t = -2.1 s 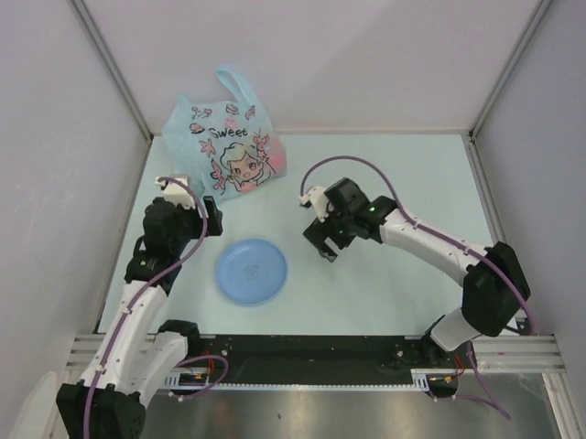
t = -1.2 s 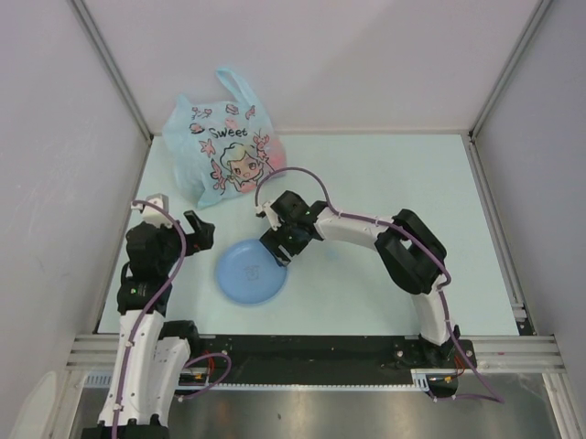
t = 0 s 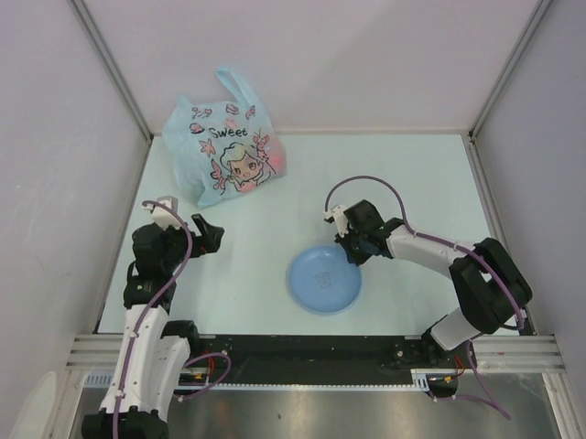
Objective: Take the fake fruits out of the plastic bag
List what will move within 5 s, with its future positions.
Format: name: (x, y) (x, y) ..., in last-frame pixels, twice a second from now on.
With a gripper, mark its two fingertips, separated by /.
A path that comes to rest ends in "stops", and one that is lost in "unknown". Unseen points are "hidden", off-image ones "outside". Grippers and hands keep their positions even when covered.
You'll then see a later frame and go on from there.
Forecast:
light blue printed plastic bag: (225, 146) (225, 146) (225, 146) (225, 146) (230, 152) (238, 163) (240, 172) (242, 175) (240, 179) (249, 171) (304, 134)
robot's left gripper: (195, 233)/(221, 229) (191, 212)/(219, 206) (160, 107)/(192, 98) (173, 110)/(202, 100) (163, 118)/(188, 104) (219, 154)/(219, 154) (211, 199)/(211, 199) (208, 211)/(208, 211) (210, 211)/(210, 211) (216, 215)/(216, 215) (260, 102)/(260, 102)
robot's right gripper: (351, 259)/(351, 259) (345, 255)/(363, 238) (331, 187)/(353, 179) (322, 178)/(343, 170) (311, 178)/(332, 168) (307, 185)/(326, 173) (285, 142)/(304, 130) (231, 131)/(251, 112) (211, 140)/(231, 118) (243, 120)/(243, 120) (349, 39)/(349, 39)

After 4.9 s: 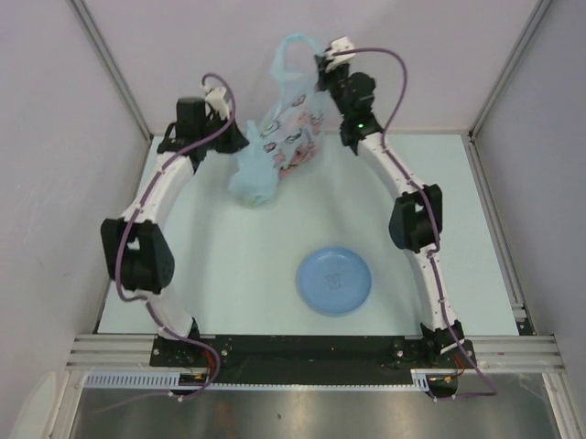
light blue printed plastic bag: (282, 134) (380, 134) (392, 147) (398, 161) (404, 175) (403, 176) (398, 178) (354, 167) (348, 170) stops
robot's left gripper: (249, 142)/(249, 142) (294, 111)/(294, 111) (310, 137)/(327, 143) (303, 143)/(321, 148) (301, 142)/(318, 147) (290, 147)/(310, 154) (281, 146)/(302, 154) (258, 136)/(281, 142) (262, 132)/(282, 138) (313, 134)/(334, 146) (313, 132)/(332, 140)
robot's right gripper: (316, 57)/(316, 57) (402, 90)/(402, 90) (396, 168)/(396, 168) (416, 203)/(418, 203) (427, 132)/(450, 137) (412, 128)/(430, 138) (376, 153)/(376, 153) (300, 132)/(300, 132) (324, 115)/(341, 111) (343, 127)/(367, 112) (355, 143)/(377, 127)

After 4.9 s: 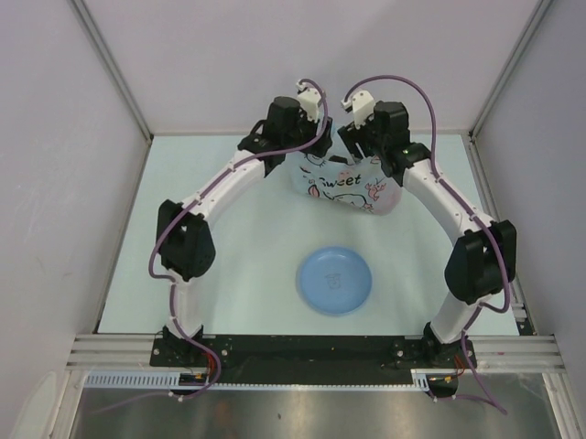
light blue printed plastic bag: (348, 172) (348, 155) (350, 167) (353, 186) (356, 191) (360, 191) (361, 193) (361, 192) (362, 186) (365, 177) (364, 181)
yellow banana bunch: hidden hidden hidden (367, 201) hidden hidden hidden hidden (363, 192) (363, 188) (334, 238)
robot's left gripper: (310, 134)/(332, 143) (328, 111)/(328, 111) (313, 53)/(313, 53) (303, 181)/(303, 181) (307, 184)/(307, 184) (309, 179)/(309, 179) (311, 177)/(317, 180) (310, 176)/(318, 180) (309, 157)/(320, 164) (303, 139)/(327, 156) (235, 136)/(267, 160)
robot's right gripper: (352, 145)/(374, 129) (374, 109)/(374, 109) (413, 59)/(413, 59) (395, 208)/(419, 199) (356, 160)/(365, 152) (351, 231)/(353, 229) (357, 209)/(371, 197) (356, 209)/(367, 199) (363, 194)/(364, 194) (365, 215)/(365, 214) (339, 278)/(339, 277)

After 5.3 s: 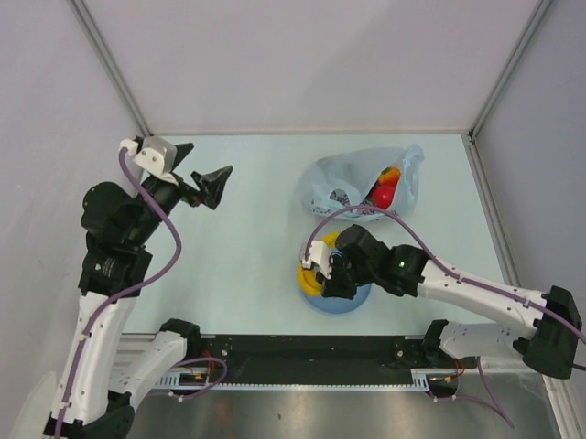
blue plate: (334, 281) (334, 281) (334, 281) (333, 281) (329, 282) (322, 285) (318, 288) stops
yellow banana bunch: (316, 267) (316, 267) (314, 270) (313, 272) (310, 273) (304, 279) (301, 286) stops
robot's left gripper: (195, 144)/(231, 164) (188, 165)/(221, 176) (191, 170)/(222, 177) (191, 169)/(222, 176) (195, 172)/(224, 178) (197, 175)/(225, 181) (199, 175)/(227, 180) (249, 169)/(273, 185) (343, 186)/(348, 221) (345, 192)/(346, 221) (348, 196)/(349, 214)
robot's right gripper: (323, 292)/(324, 290) (319, 295)/(319, 293) (320, 294)/(320, 293) (319, 296)/(319, 295) (323, 297)/(323, 296) (308, 301)/(308, 300) (297, 304)/(301, 270) (340, 213)/(357, 194) (373, 191)/(390, 185) (378, 212)/(396, 210) (386, 223)/(405, 222)

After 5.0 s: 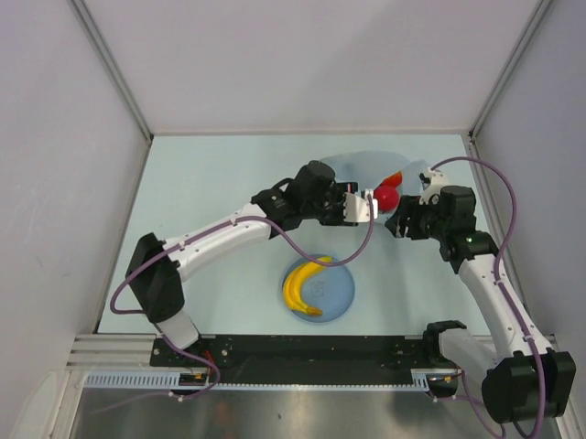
light blue printed plastic bag: (370, 186) (373, 188) (366, 186) (362, 201) (358, 205) (360, 204) stops
round red fruit: (385, 198) (386, 198) hidden hidden (372, 207) (370, 205) (366, 209) (351, 246) (337, 272) stops
robot's left gripper: (348, 196)/(349, 214) (341, 182)/(341, 182) (316, 163)/(316, 163) (319, 169)/(319, 169) (321, 172)/(321, 172) (325, 173)/(325, 173) (324, 166)/(324, 166) (323, 166)/(323, 166) (318, 169)/(318, 169) stops
robot's right gripper: (386, 223)/(405, 222) (380, 225)/(398, 222) (366, 206)/(373, 204) (359, 232)/(366, 229) (364, 213)/(387, 206) (367, 205)/(382, 200) (372, 194)/(389, 182) (348, 284)/(349, 263) (336, 281)/(336, 261) (349, 258)/(354, 227) (367, 214)/(370, 211)

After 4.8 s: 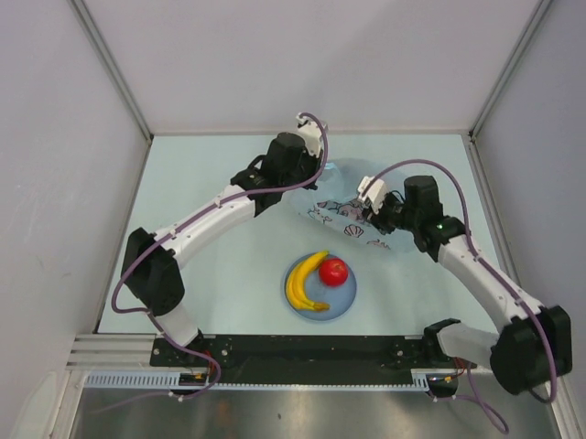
light blue printed plastic bag: (363, 203) (365, 200) (366, 192) (366, 190) (368, 197) (371, 196) (373, 196) (370, 198) (373, 196) (366, 189) (366, 178)
dark purple fruit: hidden hidden hidden hidden (365, 189) (327, 281) (318, 291) (325, 294) stops
robot's left gripper: (320, 171)/(320, 171) (320, 165)/(320, 165) (325, 164)/(325, 164) (325, 167)/(325, 167) (327, 171)/(327, 171) (321, 186)/(321, 186) (316, 187)/(316, 187) (315, 192)/(315, 192) (318, 185)/(318, 185) (324, 184)/(324, 184) (327, 190)/(327, 190)
robot's right gripper: (363, 218)/(369, 208) (362, 201)/(375, 191) (354, 188)/(376, 178) (356, 184)/(369, 177) (359, 188)/(371, 175) (324, 293)/(321, 275) (315, 299)/(308, 274) (336, 226)/(343, 214) (369, 204)/(371, 203) (375, 189)/(398, 175) (390, 161)/(395, 158)

